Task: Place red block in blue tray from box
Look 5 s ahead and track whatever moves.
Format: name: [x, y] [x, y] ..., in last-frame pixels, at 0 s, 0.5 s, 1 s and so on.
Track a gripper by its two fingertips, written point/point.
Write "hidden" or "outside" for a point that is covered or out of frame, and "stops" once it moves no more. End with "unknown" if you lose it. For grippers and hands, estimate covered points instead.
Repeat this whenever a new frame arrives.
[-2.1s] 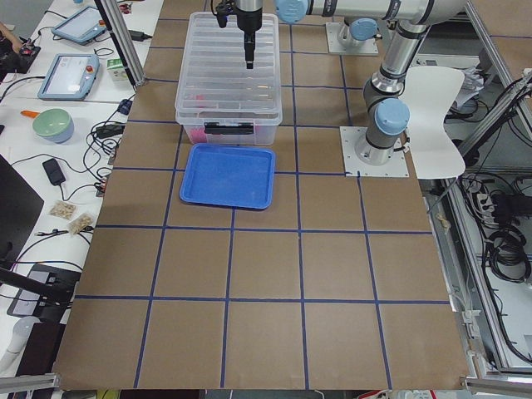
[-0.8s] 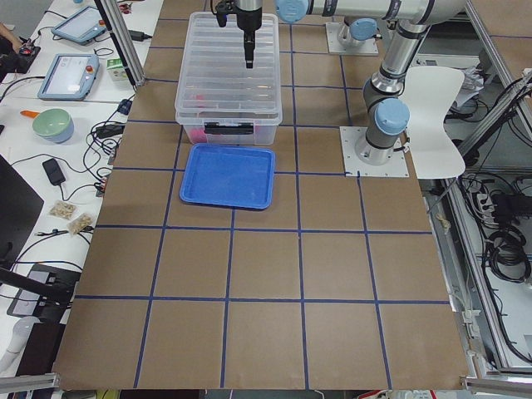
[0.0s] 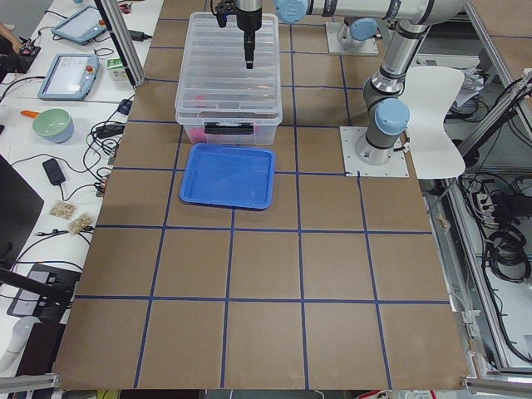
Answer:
clear plastic box lid: [231, 61] [231, 60] [231, 60] [231, 58] [230, 53] [231, 48] [231, 43] [231, 39] [232, 36] stops
robot's right gripper: [240, 13]/[241, 2] [239, 17]/[240, 7] [239, 19]/[240, 9] [239, 19]/[240, 8] [239, 15]/[240, 4] [239, 11]/outside [239, 7]/outside [240, 2]/outside outside outside outside

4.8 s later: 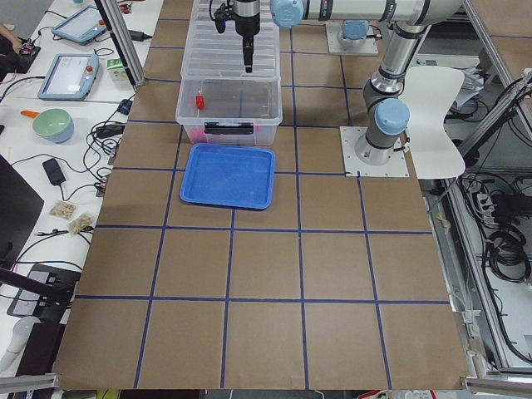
robot's left gripper: [249, 73]/[250, 56] [250, 89]/[252, 73] [252, 104]/[255, 89] [253, 108]/[256, 92] [251, 111]/[255, 95] [252, 119]/[256, 103] [253, 120]/[256, 104] [254, 120]/[256, 103] [255, 122]/[257, 105] [256, 125]/[257, 108] [255, 129]/[257, 112]

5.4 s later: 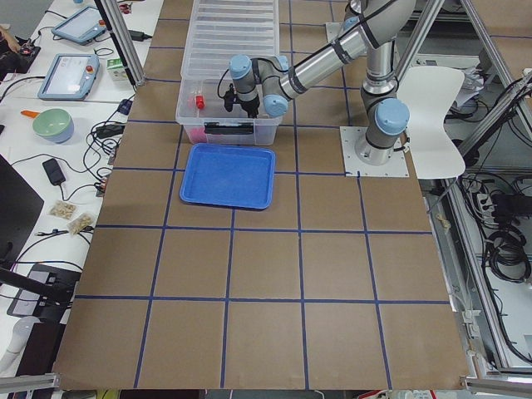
red block: hidden hidden hidden hidden [244, 92] [241, 103] [236, 123] [231, 143] [228, 158] [226, 169] [225, 177]
robot's left gripper: [256, 131]/[257, 114] [258, 132]/[258, 119] [256, 127]/[256, 121] [255, 120]/[255, 114] [254, 101]/[254, 95] [248, 96]/[248, 90] [241, 112]/[242, 105] [233, 144]/[235, 137] [232, 167]/[234, 160] [230, 179]/[232, 172] [228, 185]/[232, 170]

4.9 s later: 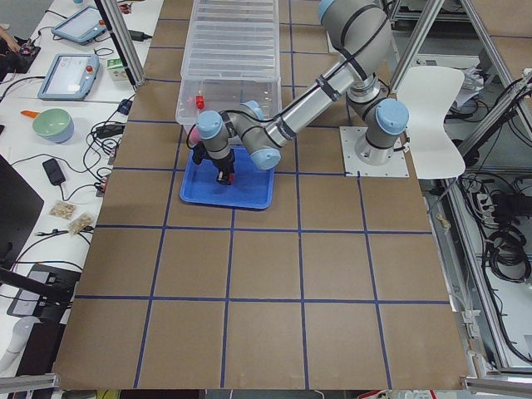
clear plastic box lid: [233, 32] [232, 38] [232, 43] [232, 48] [232, 53] [231, 58] stops
robot's left gripper: [229, 182]/[232, 174] [227, 181]/[234, 161] [228, 152]/[234, 133] [228, 117]/[235, 100] [236, 91]/[242, 75] [244, 74]/[249, 59] [246, 69]/[250, 54] [247, 68]/[251, 53] [249, 68]/[253, 52] [252, 65]/[255, 49] [254, 63]/[257, 47]
robot's right gripper: outside outside outside [244, 5]/outside [243, 11]/[243, 0] [243, 14]/[243, 3] [242, 12]/[242, 1] outside outside stops

